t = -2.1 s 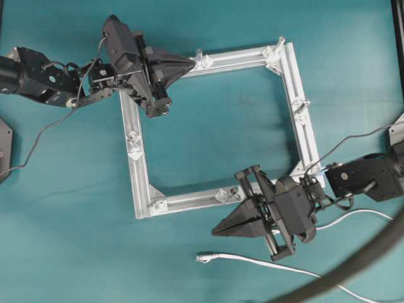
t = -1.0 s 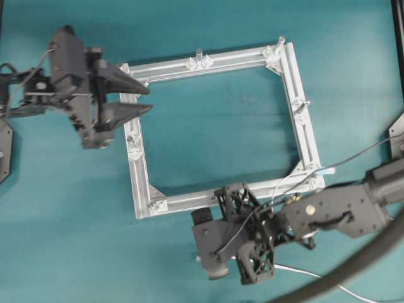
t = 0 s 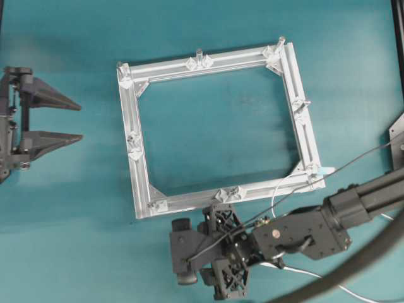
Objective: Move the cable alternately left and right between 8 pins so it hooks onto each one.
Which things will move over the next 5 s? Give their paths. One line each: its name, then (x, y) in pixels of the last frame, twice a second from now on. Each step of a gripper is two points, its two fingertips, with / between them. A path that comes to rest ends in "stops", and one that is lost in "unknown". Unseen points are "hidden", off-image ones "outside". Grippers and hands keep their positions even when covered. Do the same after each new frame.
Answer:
white cable: (319, 243) (321, 243) (322, 242) (328, 239) (325, 231) (315, 226) (308, 224) (296, 222) (281, 221) (272, 218) (268, 215)
left gripper: (81, 108)/(83, 137) (73, 110)/(74, 139) (65, 112)/(66, 140) (61, 114)/(63, 141) (61, 112)/(63, 140) (61, 115)/(62, 143) (61, 117)/(62, 144) (58, 116)/(58, 144) (46, 113)/(46, 141) stops
right gripper: (218, 254)/(219, 258) (232, 249)/(232, 253) (245, 244)/(245, 248) (277, 217)/(275, 220) (255, 175)/(253, 178) (230, 161)/(229, 165) (209, 193)/(211, 196) (180, 222)/(183, 225) (156, 244)/(159, 248) (140, 243)/(140, 247) (148, 212)/(147, 215)

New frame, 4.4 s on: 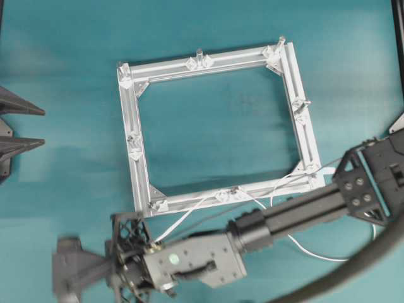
white cable: (273, 219) (269, 215) (265, 212) (259, 205) (244, 194) (227, 185) (216, 183) (209, 179) (208, 179) (207, 178) (204, 173)
right gripper: (138, 251)/(139, 254) (146, 220)/(145, 223) (154, 189)/(152, 192) (161, 150)/(158, 153) (147, 107)/(144, 110) (126, 74)/(124, 77) (121, 60)/(118, 63) (122, 47)/(119, 50) (122, 49)/(119, 52) (131, 60)/(128, 63) (155, 70)/(152, 73)

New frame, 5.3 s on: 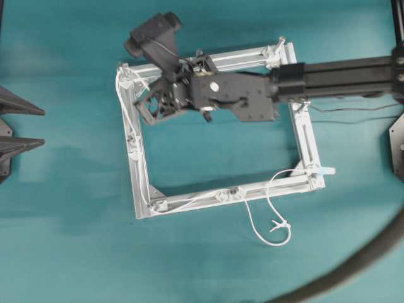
white cable: (201, 169) (200, 164) (198, 159) (198, 155) (198, 151) (199, 145) (198, 132) (197, 129) stops
right gripper: (167, 94)/(163, 97) (188, 100)/(184, 101) (209, 105)/(205, 106) (222, 97)/(219, 97) (234, 87)/(231, 85) (250, 77)/(247, 74) (279, 66)/(275, 65) (292, 49)/(288, 49) (294, 40)/(290, 40) (299, 49)/(296, 48) (298, 55)/(294, 53)

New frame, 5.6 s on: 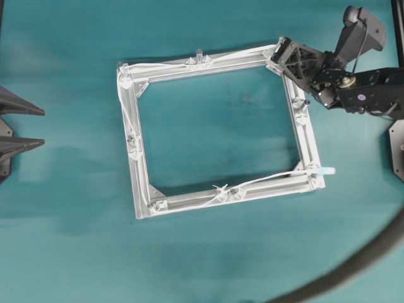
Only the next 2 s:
right gripper: (294, 62)/(290, 59) (289, 64)/(284, 61) (290, 71)/(278, 63) (273, 74)/(264, 69) (279, 79)/(276, 75)

